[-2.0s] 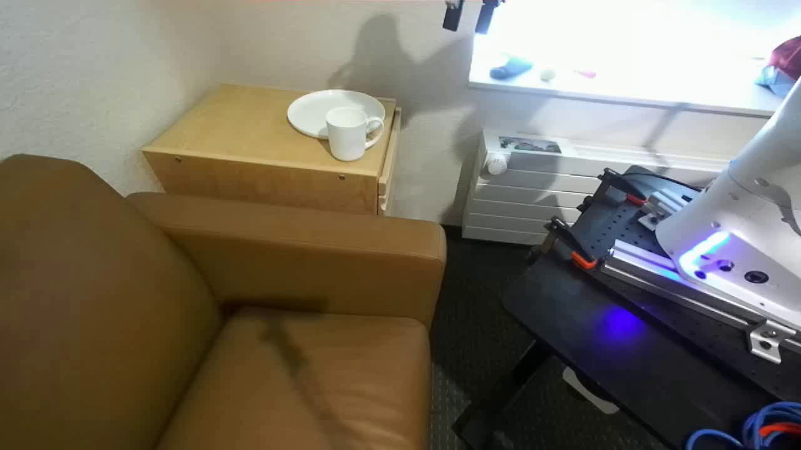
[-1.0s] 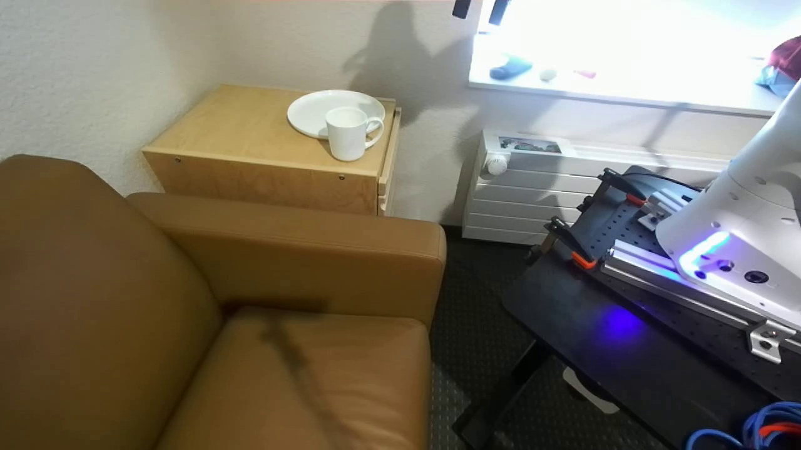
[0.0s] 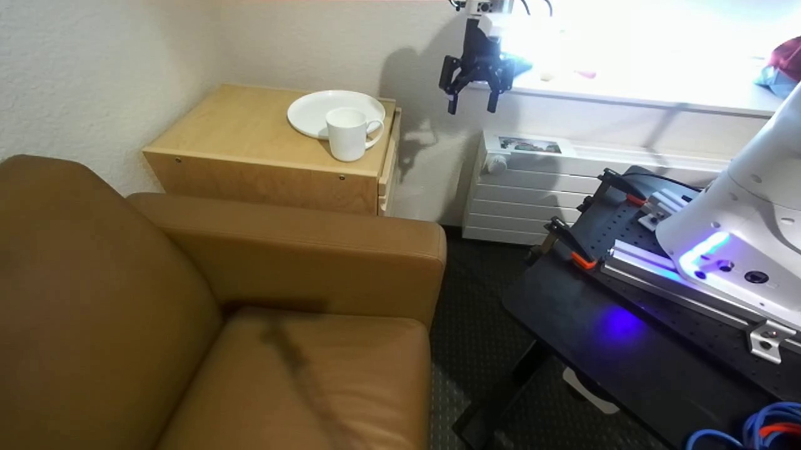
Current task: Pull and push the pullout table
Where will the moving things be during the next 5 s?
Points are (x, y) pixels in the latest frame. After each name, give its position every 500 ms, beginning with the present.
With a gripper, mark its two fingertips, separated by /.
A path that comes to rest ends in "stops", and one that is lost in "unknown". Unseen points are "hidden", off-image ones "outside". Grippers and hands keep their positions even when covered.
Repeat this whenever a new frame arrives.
gripper: (488, 111)/(452, 113) (461, 127)/(426, 121) (449, 132)/(414, 123) (444, 146)/(410, 139) (431, 153)/(400, 144) (428, 156)/(398, 147) (417, 164)/(388, 151) (417, 167)/(388, 153) (420, 164)/(392, 151) (441, 159)/(413, 148) (406, 133)/(379, 113)

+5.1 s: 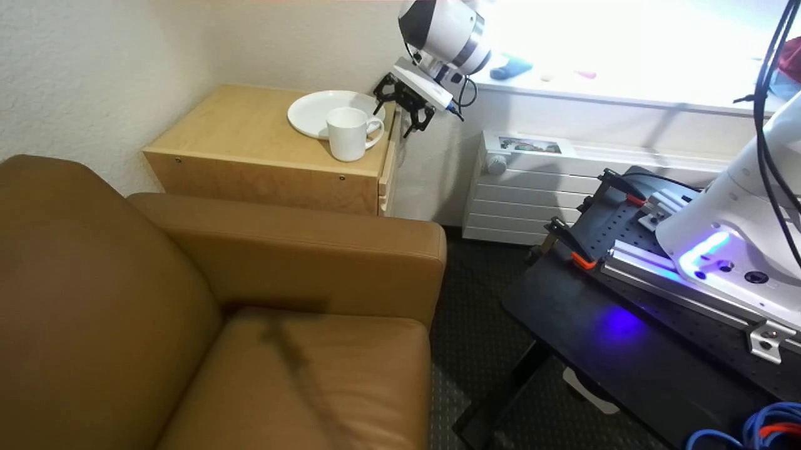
gripper: (404, 135)/(377, 114) (420, 143)/(391, 127) (424, 145)/(395, 131) (429, 155)/(399, 143) (422, 158)/(393, 146) (418, 162)/(389, 150) (411, 159)/(389, 150) (395, 153)/(389, 150) (394, 150)/(393, 150) (406, 157)/(393, 149) (415, 162)/(388, 148)

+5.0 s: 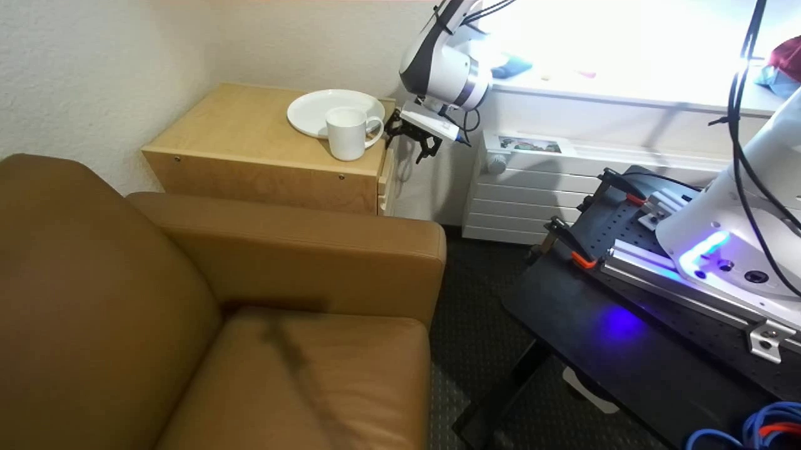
wooden pullout table: (325, 148) (326, 148) (335, 149) (361, 150) (398, 153) (433, 155) stops
gripper: (415, 162)/(388, 148) (418, 161)/(390, 150) (430, 158)/(400, 150) (452, 159)/(422, 151) (491, 164)/(460, 155) (525, 168)/(494, 159) (527, 169)/(498, 158) (524, 163)/(497, 150) (536, 143)/(519, 125) (564, 152)/(547, 136) (552, 171)/(534, 156)

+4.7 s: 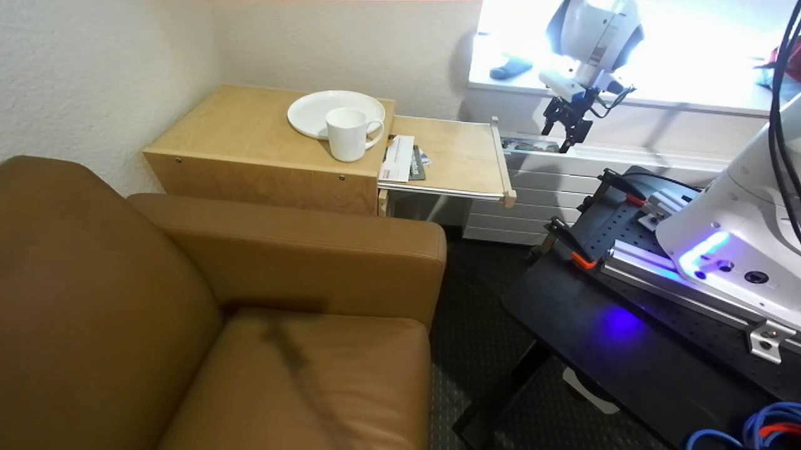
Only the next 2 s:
wooden pullout table: (439, 156) (439, 156) (422, 155) (385, 153) (350, 149)
gripper: (563, 153)/(546, 136) (537, 180)/(519, 165) (499, 176)/(487, 157) (467, 163)/(455, 142) (436, 161)/(423, 138)

